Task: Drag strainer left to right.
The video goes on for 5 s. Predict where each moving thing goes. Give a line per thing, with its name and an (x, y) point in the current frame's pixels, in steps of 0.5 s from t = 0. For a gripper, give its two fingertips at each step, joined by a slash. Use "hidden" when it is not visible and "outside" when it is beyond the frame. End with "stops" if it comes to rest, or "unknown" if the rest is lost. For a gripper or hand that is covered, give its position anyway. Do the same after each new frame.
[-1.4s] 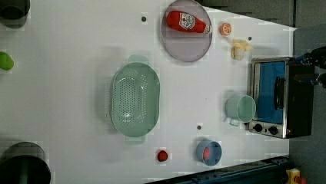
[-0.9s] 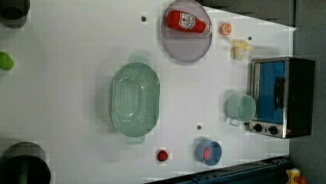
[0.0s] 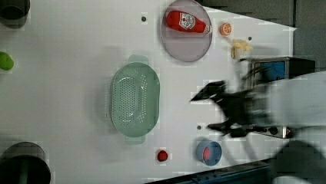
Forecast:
green oval strainer: (135, 100) (135, 100) (137, 101) (140, 103) (146, 100) (159, 100) (179, 99) (198, 96) (210, 95) (219, 98) (221, 99)
black robot gripper: (190, 101)/(206, 127) (149, 97)/(159, 123) (138, 96)/(145, 122) (141, 96)/(145, 120) (150, 89)/(153, 113) (162, 89)/(165, 112) (182, 90)/(184, 112) (201, 87)/(202, 108) (212, 86)/(212, 107) (219, 89)/(220, 109) (223, 89)/(228, 110)

